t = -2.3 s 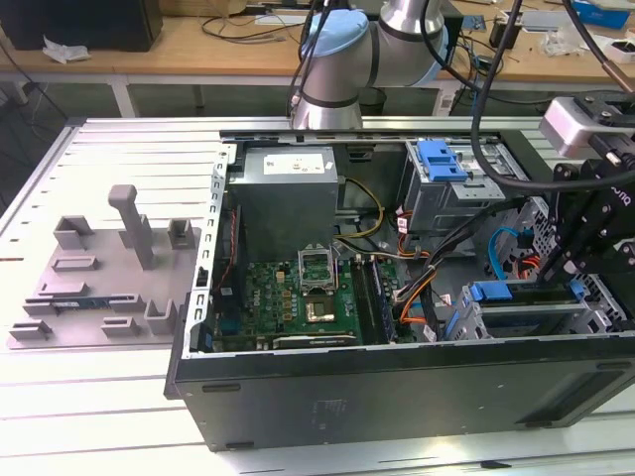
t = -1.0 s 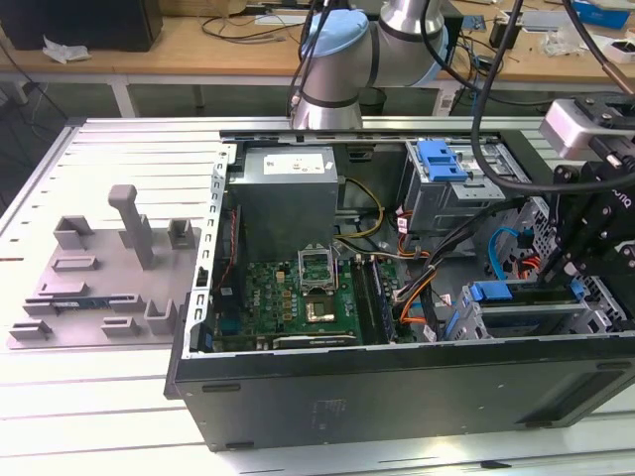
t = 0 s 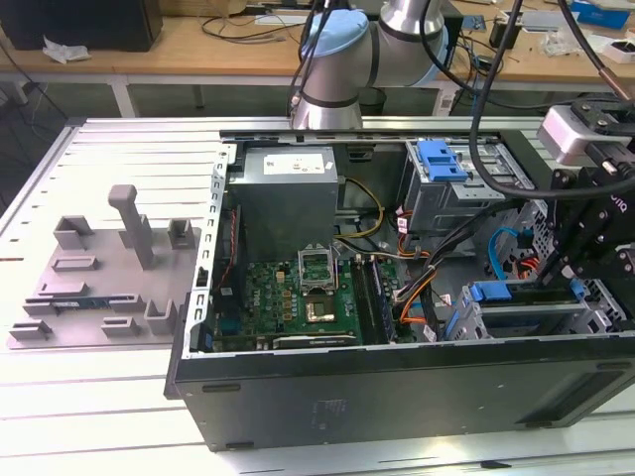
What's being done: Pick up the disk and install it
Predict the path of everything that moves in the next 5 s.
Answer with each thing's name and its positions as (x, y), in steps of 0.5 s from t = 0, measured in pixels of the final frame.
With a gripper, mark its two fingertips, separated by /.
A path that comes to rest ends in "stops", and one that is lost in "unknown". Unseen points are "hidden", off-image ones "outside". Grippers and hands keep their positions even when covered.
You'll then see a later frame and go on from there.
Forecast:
gripper: (552, 275)/(555, 280) (552, 275)/(555, 280) (552, 276)/(555, 281) (550, 278)/(553, 283) (550, 278)/(553, 283) (549, 275)/(555, 285) (556, 264)/(563, 275) (563, 255)/(570, 266) stops

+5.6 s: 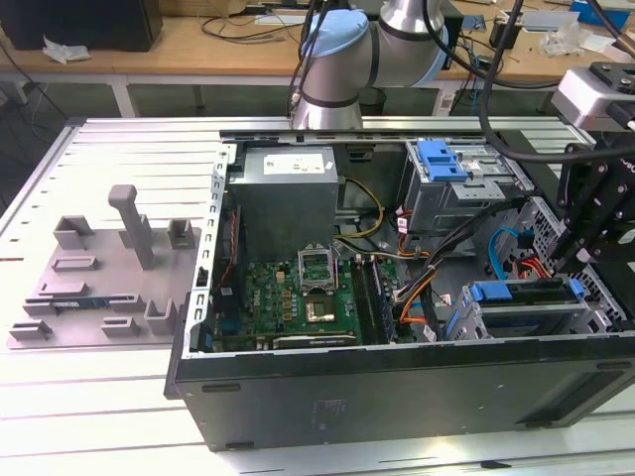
gripper: (562, 255)/(569, 267) (563, 250)/(570, 261) (561, 244)/(568, 255) (557, 237)/(568, 252) (554, 233)/(570, 250) (553, 228)/(570, 244) (552, 226)/(569, 239) (542, 222)/(559, 234) (526, 221)/(542, 233) (523, 224)/(539, 236) (517, 225)/(532, 238)

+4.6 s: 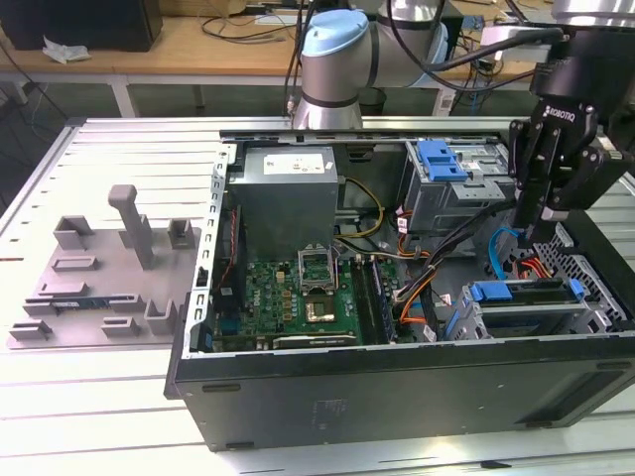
gripper: (523, 225)/(539, 237) (515, 226)/(530, 239) (519, 228)/(534, 241) (520, 230)/(534, 242) (523, 234)/(529, 240) (524, 236)/(528, 239) (524, 236)/(527, 239) (524, 237)/(528, 240) (526, 243)/(529, 246) (529, 248)/(532, 252) (534, 252)/(536, 256)

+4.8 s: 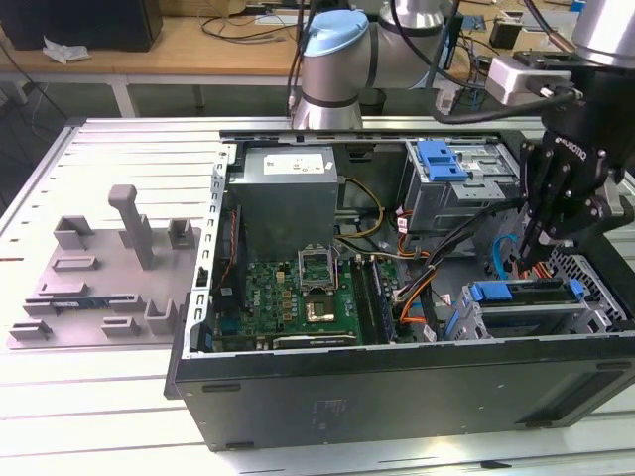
gripper: (531, 250)/(534, 254) (536, 254)/(539, 258) (538, 259)/(541, 264) (538, 262)/(540, 267) (538, 264)/(541, 269) (539, 266)/(542, 271) (539, 266)/(542, 271) (539, 266)/(542, 271) (537, 269)/(540, 274) stops

